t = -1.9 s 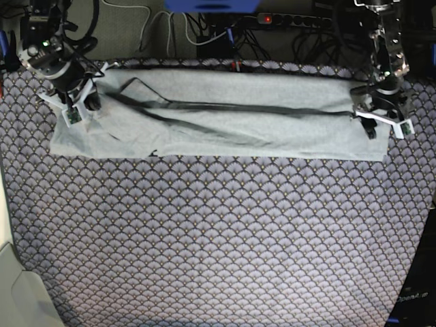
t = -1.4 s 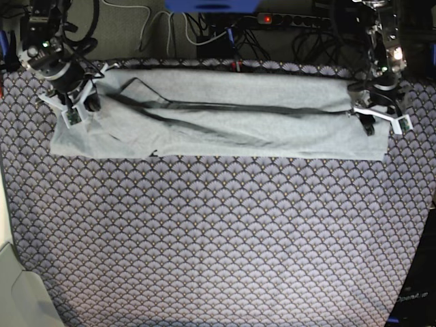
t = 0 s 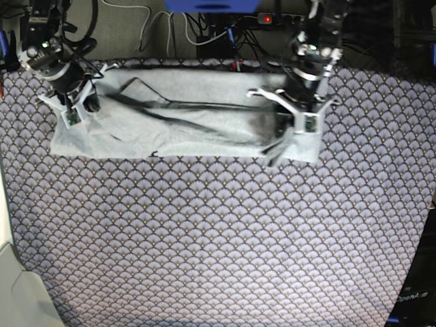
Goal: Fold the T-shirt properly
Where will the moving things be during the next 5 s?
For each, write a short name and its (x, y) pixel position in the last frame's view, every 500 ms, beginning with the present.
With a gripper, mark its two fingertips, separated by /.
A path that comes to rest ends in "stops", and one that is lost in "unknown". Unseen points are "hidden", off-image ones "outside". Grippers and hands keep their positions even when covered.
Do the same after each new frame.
grey T-shirt with black lettering: (191, 114) (172, 115) (170, 115) (169, 115) stops
robot's left gripper: (277, 135)/(274, 135) (199, 146)/(195, 145) (201, 152)/(197, 151) (186, 142)/(183, 141) (172, 138)/(168, 136) (180, 142)/(160, 132) (199, 163)/(152, 145) (231, 142)/(219, 139) (225, 123)/(225, 123) (194, 110)/(193, 110) (228, 132)/(227, 132)

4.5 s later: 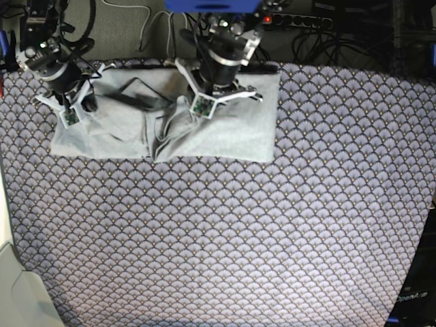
robot's left gripper: (194, 110)/(193, 110) (228, 132)/(227, 132) (194, 109)/(193, 109) (175, 121)/(175, 120) (260, 130)/(260, 130) (260, 134)/(259, 134) (281, 149)/(280, 148) (280, 150)/(280, 149) (283, 149)/(283, 149) (311, 158)/(311, 158) (353, 152)/(353, 152)
robot's right gripper: (95, 107)/(93, 108) (95, 108)/(93, 109) (95, 107)/(93, 107) (95, 106)/(93, 107) (83, 109)/(74, 112) (67, 128)/(48, 133) (71, 121)/(53, 124) (72, 114)/(56, 116) (75, 113)/(59, 115) (78, 112)/(75, 112) (78, 131)/(75, 132)

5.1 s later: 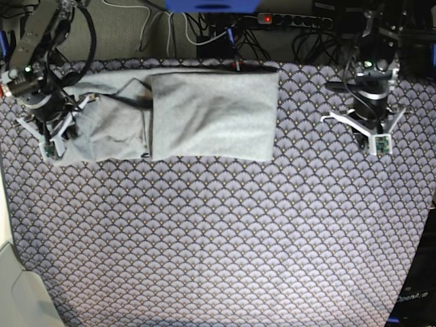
grey T-shirt with black lettering: (168, 115) (190, 116) (210, 116) (217, 117) stops
robot's left gripper: (359, 149)/(358, 149) (393, 142)/(393, 142) (401, 137)/(401, 137) (400, 137)/(400, 137) (400, 132)/(399, 132) (400, 132)/(399, 132) (399, 132)/(399, 132) (396, 130)/(396, 130) (387, 117)/(387, 117) (387, 118)/(387, 118) (387, 112)/(386, 112)
robot's right gripper: (77, 134)/(74, 135) (140, 121)/(137, 122) (221, 125)/(219, 128) (237, 123)/(235, 126) (261, 121)/(259, 123) (265, 122)/(263, 125) (275, 131)/(262, 150) (226, 122)/(225, 123) (240, 112)/(239, 113) (259, 115)/(258, 117) (255, 141)/(254, 142)

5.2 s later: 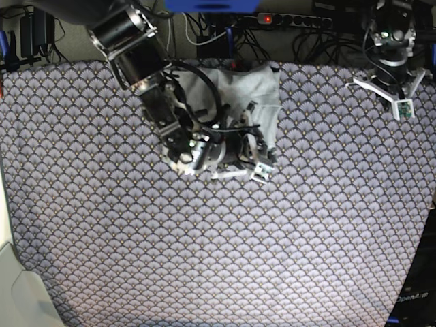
grey T-shirt with black lettering: (220, 116) (220, 116) (220, 116) (220, 116) (220, 117) (219, 119) (215, 138) (212, 157) (212, 167) (216, 162) (217, 161)
robot's left gripper: (385, 111)/(384, 111) (318, 108)/(318, 108) (299, 78)/(298, 78) (273, 65)/(272, 65) (265, 77)/(264, 77) (268, 87)/(267, 87) (261, 130)/(261, 130) (251, 193)/(251, 192) (244, 199)/(243, 199) (248, 211)/(248, 211) (276, 165)/(276, 165)
robot's right gripper: (259, 142)/(259, 144) (204, 158)/(203, 159) (129, 172)/(128, 173) (129, 170)/(128, 171) (130, 159)/(129, 160) (130, 162)/(129, 163) (133, 150)/(131, 151) (136, 141)/(135, 142) (168, 128)/(167, 129) (172, 115)/(171, 117) (147, 146)/(145, 147)

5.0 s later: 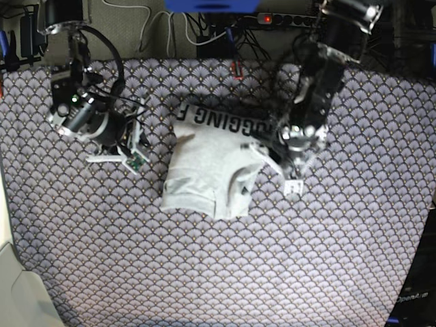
grey T-shirt with black lettering: (217, 161) (217, 160) (208, 158) (204, 157) stops
robot's left gripper: (276, 165)/(276, 165) (262, 136)/(262, 136) (247, 124)/(246, 124) (343, 120)/(343, 120) (367, 110)/(366, 110) (366, 116)/(366, 116) (365, 116)/(365, 116) (365, 122)/(365, 122) (354, 137)/(354, 137) (352, 151)/(352, 151) (348, 148)/(348, 148)
robot's right gripper: (147, 146)/(145, 147) (135, 147)/(133, 148) (146, 142)/(145, 144) (200, 150)/(199, 152) (212, 179)/(211, 180) (231, 178)/(230, 179) (249, 183)/(248, 184) (241, 187)/(240, 188) (192, 155)/(191, 156) (187, 144)/(186, 145) (185, 127)/(184, 128)

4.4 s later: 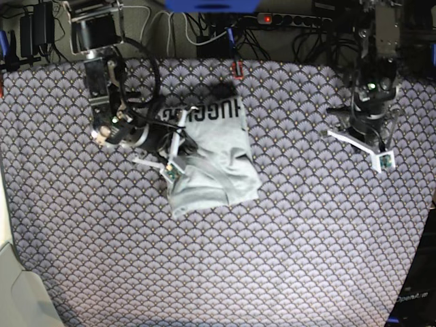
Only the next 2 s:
robot's left gripper: (354, 150)/(354, 150) (346, 149)/(346, 149) (339, 130)/(339, 130) (325, 76)/(324, 76) (312, 6)/(311, 6)
robot's right gripper: (194, 145)/(192, 146) (182, 128)/(181, 129) (168, 128)/(167, 129) (100, 60)/(98, 61) outside

